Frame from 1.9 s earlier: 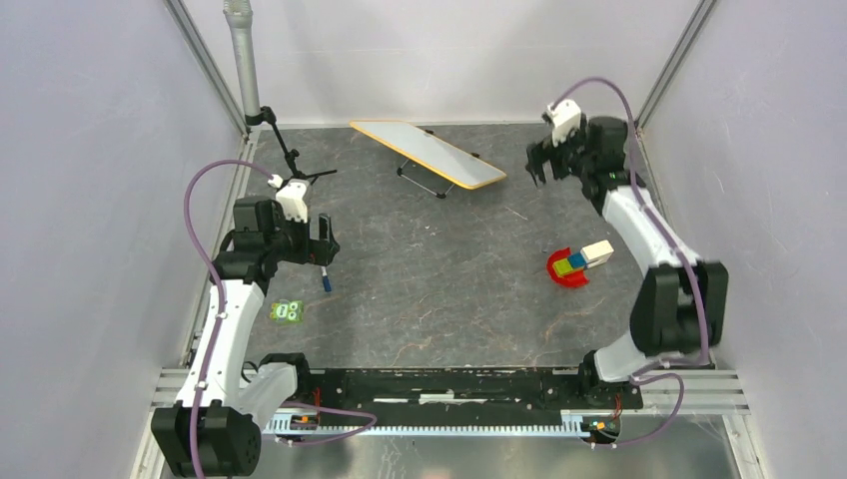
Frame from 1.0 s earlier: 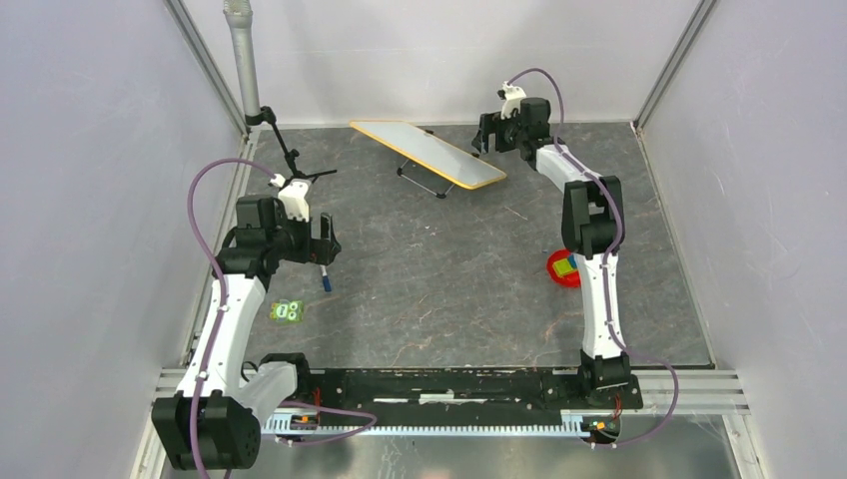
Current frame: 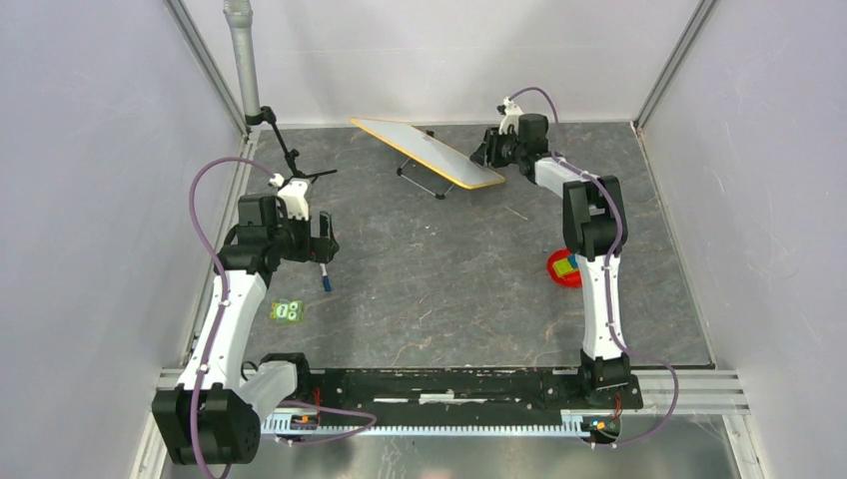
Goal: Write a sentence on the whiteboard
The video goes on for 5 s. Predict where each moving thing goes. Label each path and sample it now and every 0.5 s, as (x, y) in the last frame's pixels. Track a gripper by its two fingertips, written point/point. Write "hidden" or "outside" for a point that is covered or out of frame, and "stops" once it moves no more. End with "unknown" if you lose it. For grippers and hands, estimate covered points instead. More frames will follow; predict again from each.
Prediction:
yellow-framed whiteboard: (429, 152) (421, 160) (414, 167) (408, 173) (411, 185) (415, 200) (419, 221) (421, 247) (423, 260) (424, 269) (418, 265)
robot's left gripper: (303, 241)/(336, 246) (303, 241)/(336, 245) (303, 241)/(337, 245) (313, 241)/(345, 248) (315, 242)/(346, 248) (315, 242)/(346, 249) (309, 238)/(341, 245) (298, 224)/(333, 230) stops
robot's right gripper: (470, 159)/(480, 158) (465, 188)/(472, 187) (464, 207)/(473, 201) (472, 201)/(473, 186) (460, 208)/(458, 194) (462, 213)/(461, 207) (471, 264)/(470, 259) (475, 301)/(475, 296) (472, 339)/(471, 316) (459, 366)/(454, 340) (443, 348)/(442, 324)

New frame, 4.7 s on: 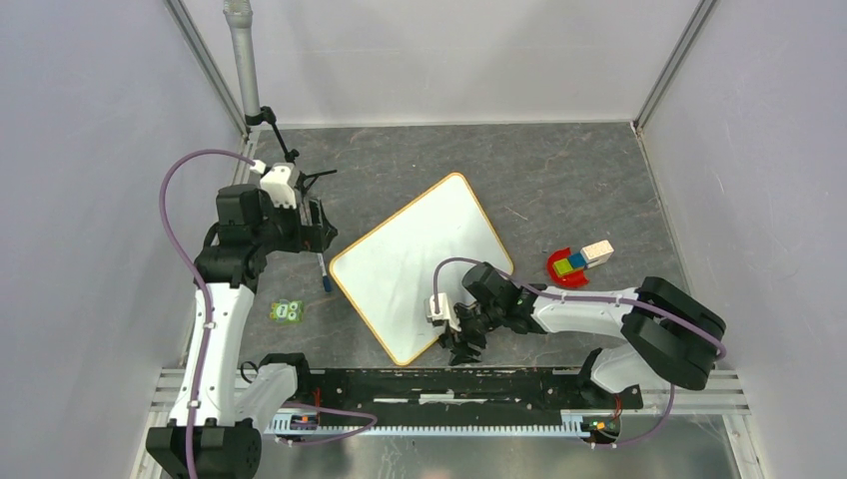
yellow-framed whiteboard: (421, 269) (416, 262) (414, 259) (407, 258) (404, 258) (404, 258) (404, 258) (425, 255) (443, 253) stops
robot's left gripper: (300, 226)/(334, 229) (294, 226)/(330, 227) (289, 227)/(325, 224) (284, 224)/(321, 221) (283, 224)/(320, 221) (282, 223)/(319, 219) (282, 222)/(319, 219) (283, 223)/(320, 219) (284, 224)/(320, 220) (279, 245)/(314, 245) (291, 261)/(315, 257)
robot's right gripper: (449, 363)/(445, 337) (450, 333)/(452, 313) (476, 314)/(480, 303) (477, 303)/(485, 292) (476, 293)/(486, 283) (480, 289)/(493, 276) (479, 284)/(481, 282) (498, 288)/(499, 287) (503, 298)/(516, 290) (488, 293)/(514, 271) (491, 276)/(516, 248)

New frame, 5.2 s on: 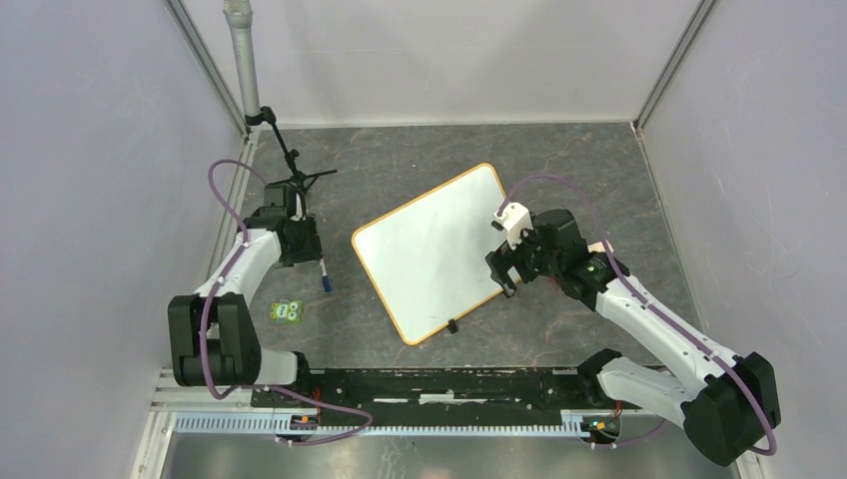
white marker: (322, 262) (322, 262) (311, 251) (301, 240) (324, 220) (390, 227) (415, 248) (426, 251) (435, 246) stops
blue marker cap: (327, 284) (327, 284) (317, 275) (307, 265) (320, 249) (366, 250) (386, 265) (397, 265) (405, 257) stops
robot's left gripper: (293, 262)/(317, 257) (305, 270)/(322, 265) (312, 263)/(315, 262) (293, 255)/(294, 254) (320, 216)/(321, 216) (394, 235)/(395, 237) (414, 251)/(414, 252) (426, 255)/(426, 257) (411, 234)/(420, 267) (396, 246)/(404, 270) (404, 263)/(404, 266)
robot's right gripper: (493, 275)/(518, 248) (494, 276)/(519, 249) (494, 276)/(520, 249) (491, 279)/(515, 251) (475, 248)/(496, 216) (452, 237)/(463, 204) (440, 243)/(445, 225) (432, 247)/(434, 240) (438, 242)/(438, 241) (441, 238)/(441, 237) (443, 254)/(443, 241)

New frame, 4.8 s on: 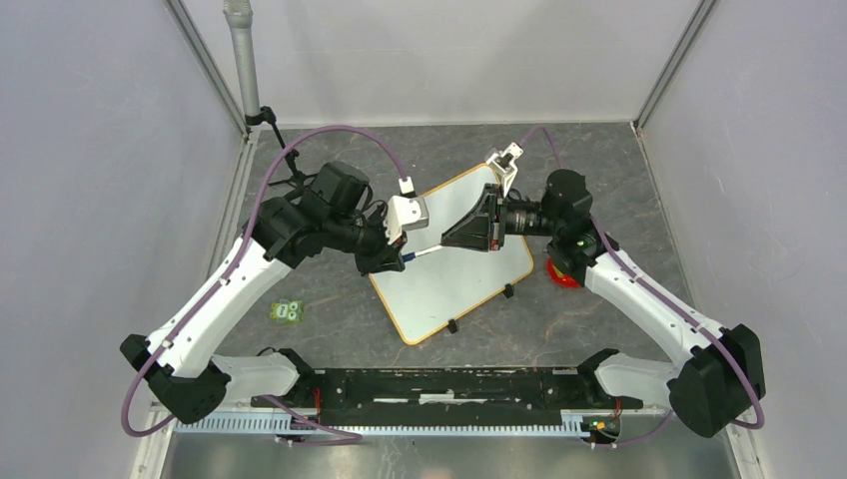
white marker: (438, 247) (441, 255) (446, 255) (448, 257) (449, 259) (449, 260) (449, 260) (452, 259) (473, 229) (488, 233) (490, 239)
blue marker cap: (406, 258) (410, 265) (415, 265) (417, 266) (417, 268) (416, 269) (415, 268) (400, 264) (355, 261) hidden hidden
robot's left gripper: (403, 261)/(404, 264) (408, 269)/(408, 272) (412, 268)/(413, 270) (415, 271)/(415, 273) (415, 274)/(415, 277) (417, 259)/(421, 274) (418, 272)/(418, 276) (402, 268)/(402, 269) (347, 265)/(348, 266) (298, 289)/(299, 290) (303, 303)/(304, 303)
robot's right gripper: (441, 241)/(442, 238) (447, 263)/(445, 243) (444, 269)/(442, 254) (438, 266)/(438, 257) (435, 260)/(435, 257) (434, 261)/(434, 259) (434, 258)/(434, 256) (447, 253)/(447, 251) (474, 223)/(474, 221) (488, 230)/(489, 228) (488, 235)/(488, 234)

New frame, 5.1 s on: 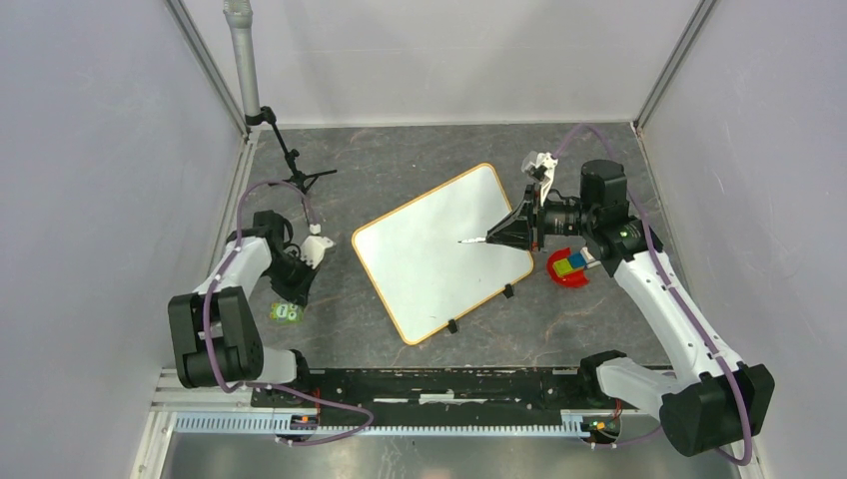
white marker: (490, 239) (490, 239) (491, 239) (494, 242) (496, 243) (486, 242) (466, 243) (453, 248) (439, 251) (428, 247) (429, 248)
green eraser: (286, 311) (290, 293) stops
robot's left gripper: (303, 302)/(304, 303) (307, 291)/(313, 295) (302, 272)/(318, 284) (284, 254)/(317, 272) (281, 249)/(319, 260) (319, 258)/(347, 275) (333, 246)/(357, 258) (342, 245)/(361, 252) (349, 247)/(362, 251) (353, 239)/(363, 242) (373, 240)/(374, 240)
robot's right gripper: (488, 235)/(488, 234) (488, 236)/(489, 234) (490, 236)/(490, 234) (493, 240)/(494, 238) (495, 239)/(496, 237) (480, 242)/(481, 239) (461, 239)/(461, 237) (448, 247)/(448, 244) (431, 251)/(432, 248) (422, 246)/(422, 243) (422, 246)/(423, 243)

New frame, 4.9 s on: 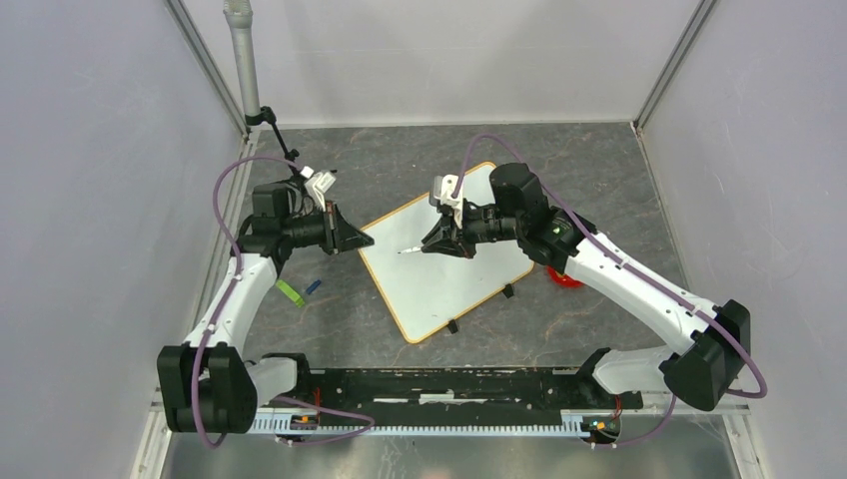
white marker: (429, 247) (431, 251) (433, 253) (426, 245) (416, 226) (411, 230) (404, 231) (401, 232) (406, 241) (409, 246) (400, 231)
robot's right gripper: (422, 246)/(423, 243) (424, 249)/(425, 247) (425, 251)/(426, 249) (420, 243)/(421, 241) (410, 224)/(411, 221) (402, 228)/(402, 226) (392, 231)/(392, 228) (392, 232)/(392, 229) (398, 245)/(399, 242) (401, 252)/(401, 250) (389, 232)/(389, 229)

